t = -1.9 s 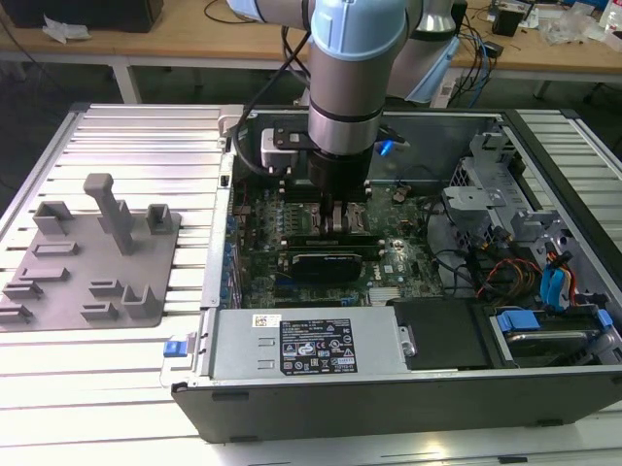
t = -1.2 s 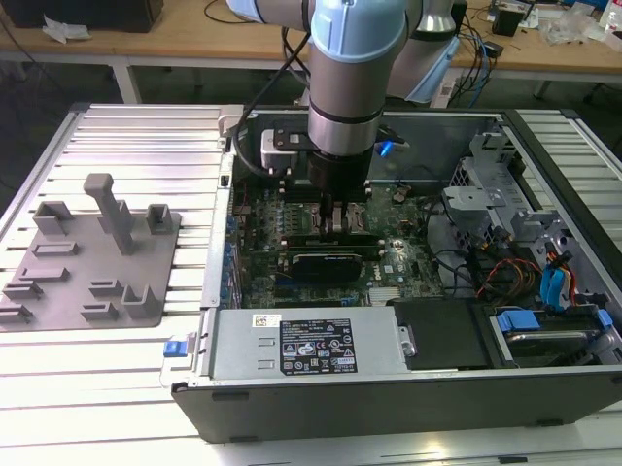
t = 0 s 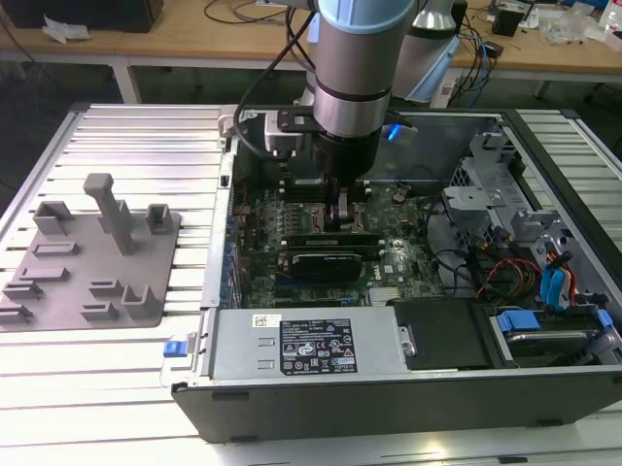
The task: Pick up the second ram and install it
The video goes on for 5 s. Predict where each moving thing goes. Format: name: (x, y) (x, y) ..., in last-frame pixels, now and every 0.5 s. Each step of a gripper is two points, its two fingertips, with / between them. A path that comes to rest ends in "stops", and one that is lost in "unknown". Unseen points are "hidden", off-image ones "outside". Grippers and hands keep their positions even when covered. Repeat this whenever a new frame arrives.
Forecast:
gripper: (322, 243)/(322, 247) (322, 245)/(322, 245) (325, 243)/(325, 243) (327, 243)/(327, 243) (327, 243)/(327, 243) (327, 243)/(327, 243) (328, 243)/(328, 243) (333, 243)/(333, 243) (342, 243)/(342, 243) (349, 243)/(349, 243) (360, 243)/(360, 243)

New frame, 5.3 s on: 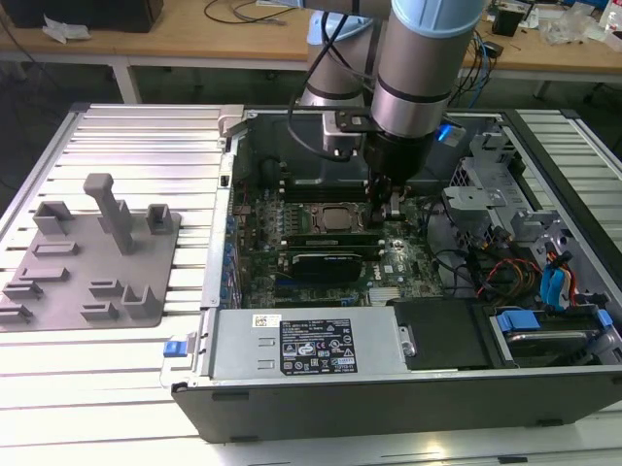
gripper: (366, 244)/(366, 244) (368, 246)/(368, 246) (368, 248)/(368, 248) (368, 250)/(368, 250) (368, 251)/(368, 251) (367, 252)/(367, 252) (367, 253)/(367, 253) (369, 246)/(369, 246) (367, 243)/(367, 243) (351, 243)/(351, 243) (333, 243)/(333, 243)

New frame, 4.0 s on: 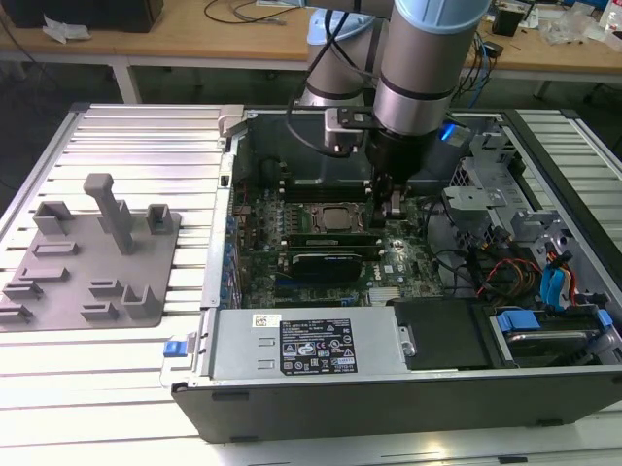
gripper: (367, 243)/(367, 243) (351, 243)/(351, 243) (333, 243)/(333, 243) (316, 244)/(316, 244) (308, 245)/(308, 245) (305, 247)/(305, 247) (306, 248)/(306, 248) stops

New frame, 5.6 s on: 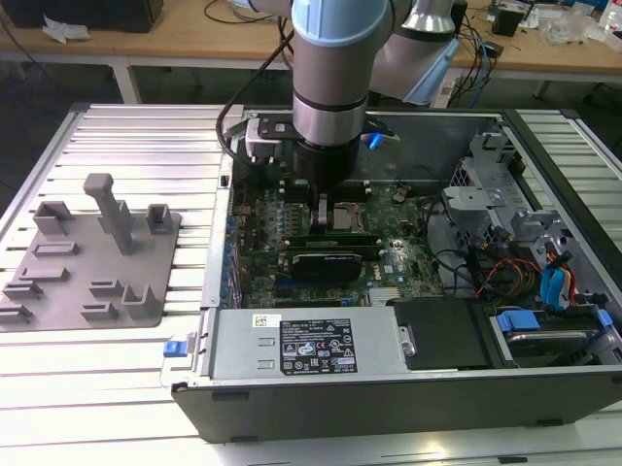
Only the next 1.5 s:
gripper: (306, 251)/(306, 251) (308, 243)/(308, 243) (314, 243)/(314, 243) (333, 243)/(333, 243)

